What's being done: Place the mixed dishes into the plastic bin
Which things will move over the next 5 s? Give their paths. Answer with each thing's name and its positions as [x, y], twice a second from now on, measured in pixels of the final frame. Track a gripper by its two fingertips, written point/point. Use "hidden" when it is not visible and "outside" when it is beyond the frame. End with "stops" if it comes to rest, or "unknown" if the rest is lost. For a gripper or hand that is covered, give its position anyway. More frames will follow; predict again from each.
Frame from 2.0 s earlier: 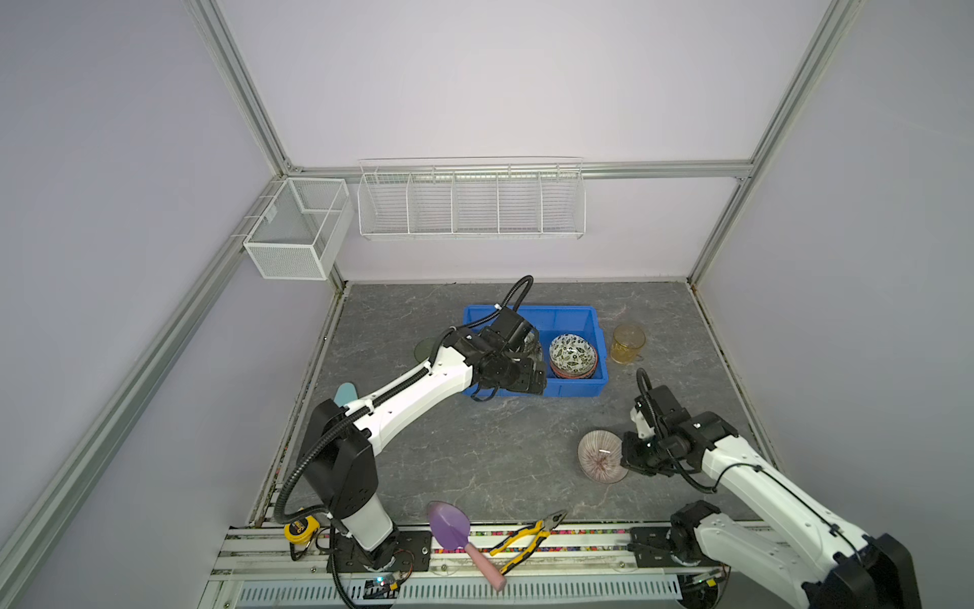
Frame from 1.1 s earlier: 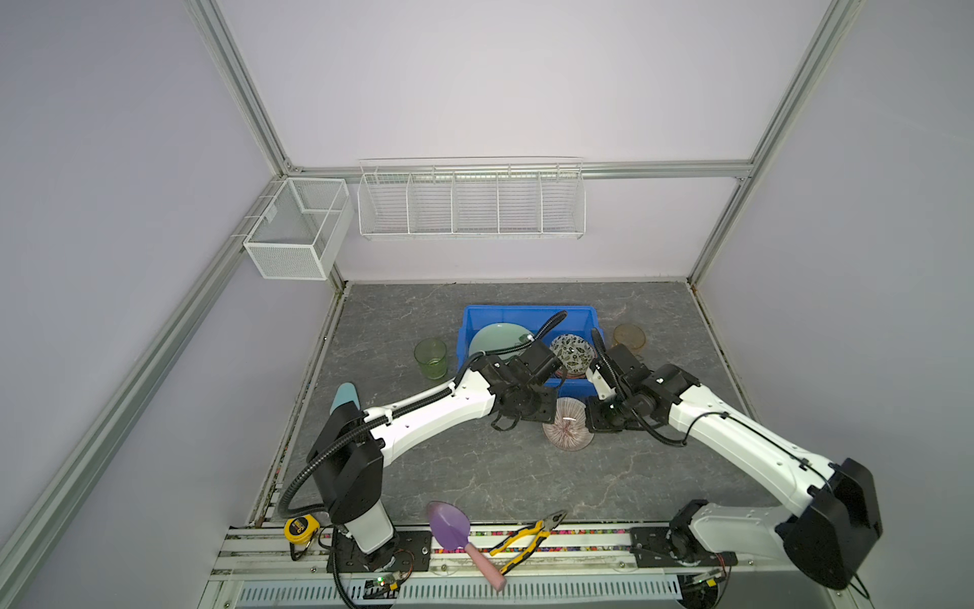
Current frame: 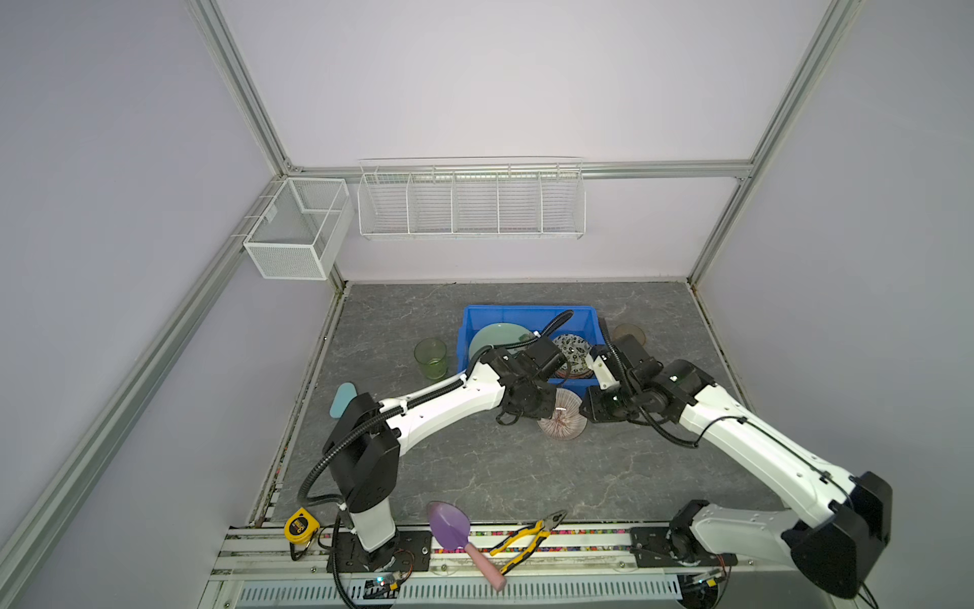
pink patterned bowl: [562, 413] [561, 376] [566, 363] [572, 350] stops
left gripper: [552, 413]/[555, 405] [553, 374]/[555, 368] [559, 361]/[561, 354] [565, 347]/[567, 340] [568, 347]/[570, 339] [569, 348]/[571, 340] [569, 350]/[572, 341] [572, 354]/[575, 336] [576, 353]/[581, 331] stops
right gripper: [583, 416]/[583, 397] [603, 418]/[597, 398] [614, 428]/[605, 406] [626, 437]/[612, 415] [622, 435]/[610, 414] stops

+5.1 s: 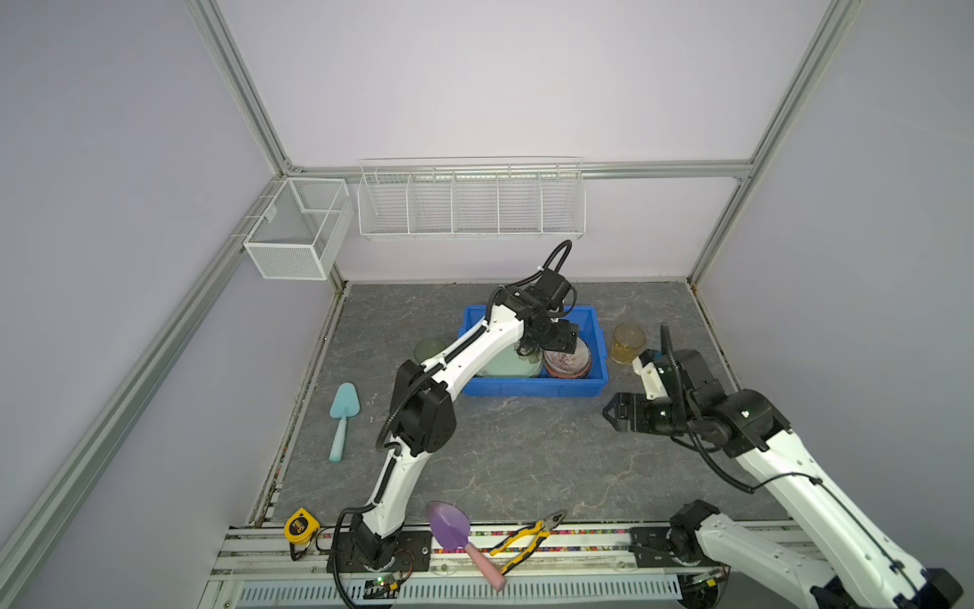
left gripper: [574, 352]/[578, 326] [575, 356]/[578, 330] [577, 356]/[580, 332] [577, 358]/[580, 333] [577, 352]/[578, 324] [541, 336]/[546, 309] [507, 331]/[509, 305] [484, 328]/[484, 304] stops
right gripper: [616, 431]/[603, 411] [613, 429]/[600, 410] [613, 429]/[600, 411] [615, 429]/[601, 411] [627, 410]/[619, 390] [638, 365]/[641, 343] [632, 346]/[636, 322] [625, 334]/[629, 310] [631, 337]/[633, 319] [633, 338]/[633, 326] [634, 337]/[634, 327]

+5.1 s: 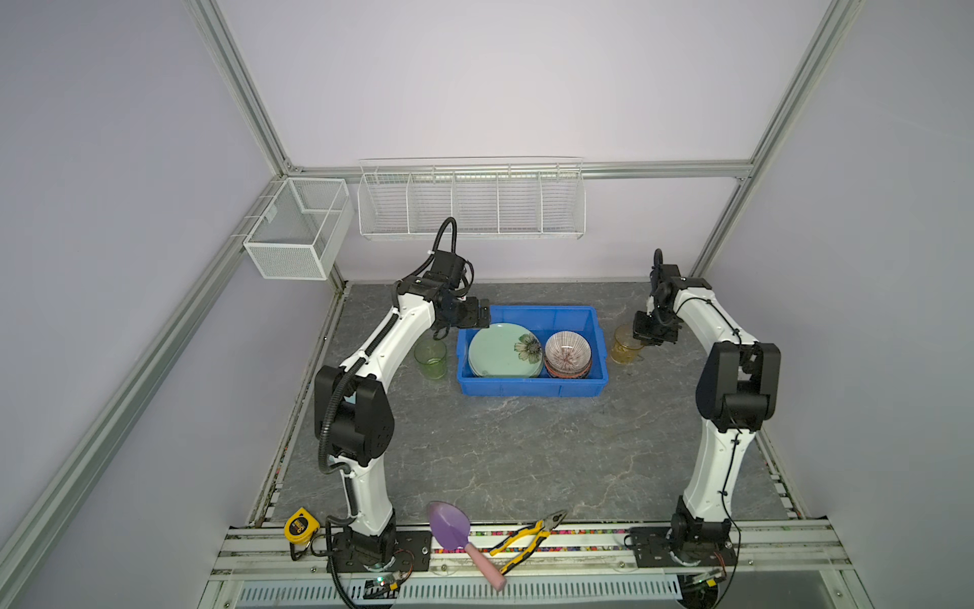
amber glass cup: [626, 344] [633, 326] [607, 301] [580, 308] [574, 321] [567, 323] stops
left gripper: [489, 327]/[489, 301] [496, 324]/[496, 298] [502, 320]/[502, 294] [499, 317]/[499, 291] [499, 317]/[499, 289] [490, 318]/[490, 290] [471, 319]/[469, 292] [447, 318]/[444, 292] [420, 320]/[412, 295] [424, 350]/[416, 326] [427, 351]/[421, 332]
right gripper: [635, 336]/[635, 327] [642, 320]/[642, 311] [619, 298]/[619, 289] [589, 301]/[589, 292] [580, 315]/[580, 306] [572, 316]/[571, 305] [569, 316]/[568, 298] [573, 315]/[575, 293] [587, 323]/[589, 298] [594, 334]/[596, 309] [599, 338]/[600, 312]

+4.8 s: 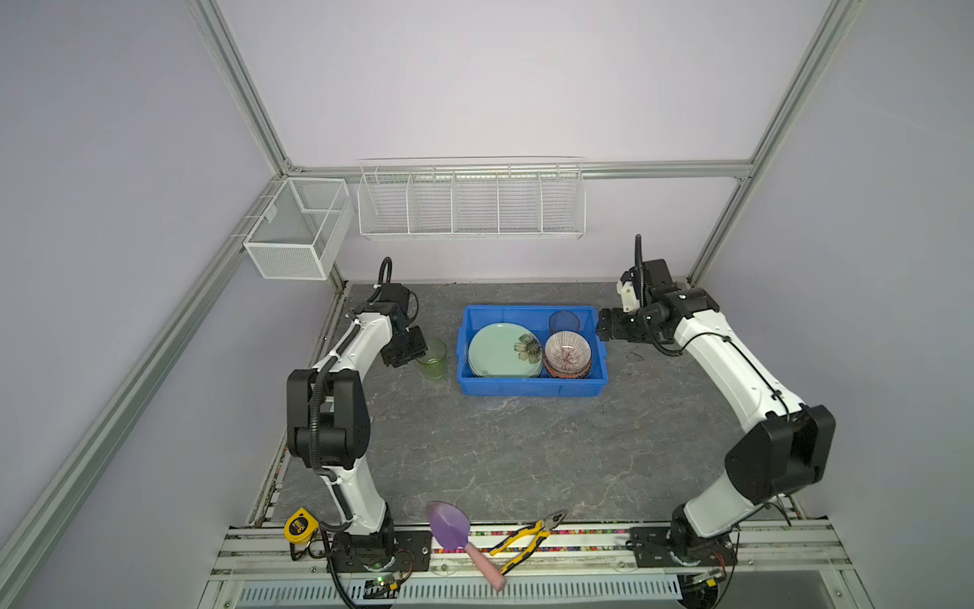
green glass cup: [432, 358] [431, 358] [443, 342] [493, 294] [530, 300] [552, 305] [555, 308] [557, 315] [562, 319] stops
left gripper: [426, 352]/[420, 330] [428, 350]/[423, 335] [440, 337]/[438, 328] [482, 297]/[482, 288] [516, 298]/[516, 290] [538, 301]/[538, 293] [545, 303]/[545, 295] [544, 308]/[545, 299] [547, 312]/[548, 297] [546, 311]/[548, 287] [494, 333]/[494, 306]
right gripper: [598, 338]/[600, 312] [600, 338]/[601, 312] [604, 336]/[606, 310] [611, 333]/[614, 309] [614, 333]/[618, 308] [617, 333]/[621, 308] [618, 333]/[622, 309] [618, 333]/[622, 309] [618, 333]/[622, 309] [619, 335]/[624, 310] [623, 345]/[627, 321]

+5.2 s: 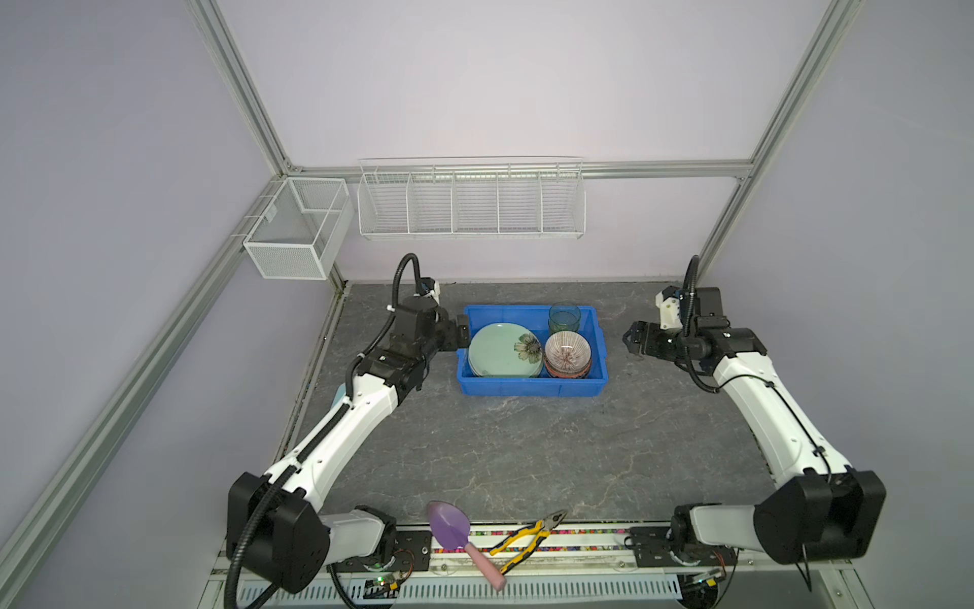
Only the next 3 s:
left gripper: [469, 344]/[467, 317] [434, 368]/[429, 340] [419, 385]/[411, 358] stops
right gripper: [626, 350]/[629, 326] [635, 360]/[636, 335] [636, 368]/[635, 341] [633, 379]/[632, 353] [630, 388]/[629, 362] stops

